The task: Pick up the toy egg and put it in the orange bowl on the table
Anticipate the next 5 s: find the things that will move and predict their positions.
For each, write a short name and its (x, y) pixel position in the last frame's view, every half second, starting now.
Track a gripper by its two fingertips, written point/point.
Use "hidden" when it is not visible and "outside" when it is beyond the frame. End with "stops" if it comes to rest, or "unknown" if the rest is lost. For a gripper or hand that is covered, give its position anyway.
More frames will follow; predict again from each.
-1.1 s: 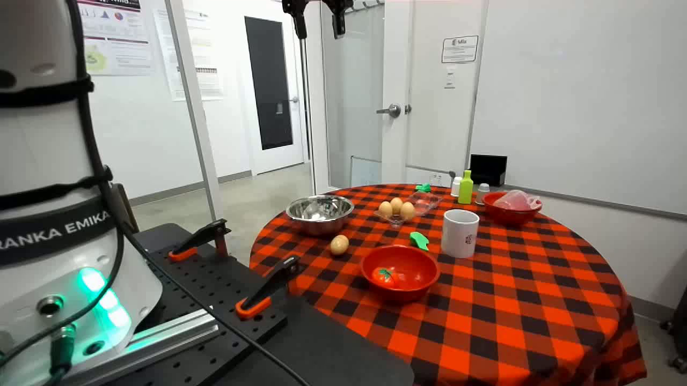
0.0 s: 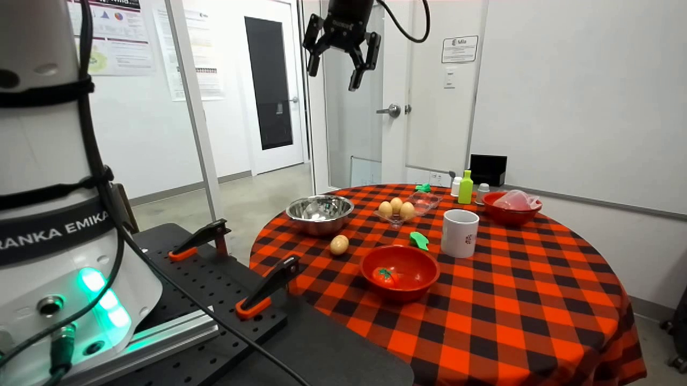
gripper: (352, 91)/(315, 79) (359, 132)/(326, 120) (369, 167)/(336, 156) (375, 185)/(340, 178) (377, 189)/(342, 182) (376, 193)/(342, 187) (359, 211)/(326, 208) (355, 223)/(322, 223) (357, 237)/(324, 240) (364, 243)/(332, 249) (363, 248)/(333, 253)

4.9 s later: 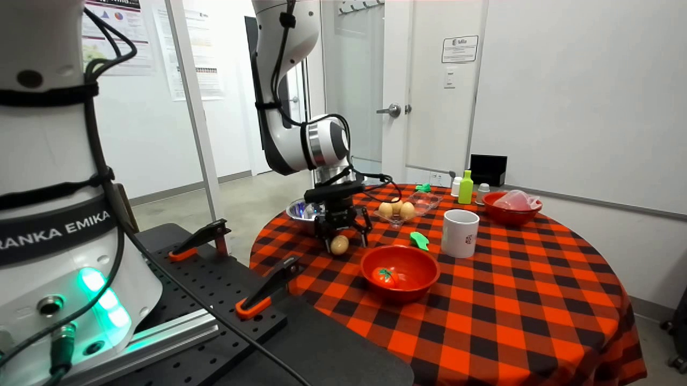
tan toy egg: (339, 246) (347, 245) (349, 241) (349, 225) (346, 198) (337, 184) (328, 187) (321, 200) (319, 213) stops
gripper: (364, 247)/(332, 253) (358, 251)/(341, 254) (359, 250)/(345, 253) (361, 234)/(347, 237) (359, 205)/(346, 210) (348, 188)/(335, 193) (339, 193)/(326, 198) (329, 207)/(317, 210) (326, 223)/(314, 225) (335, 220)/(311, 223) (339, 215)/(312, 218)

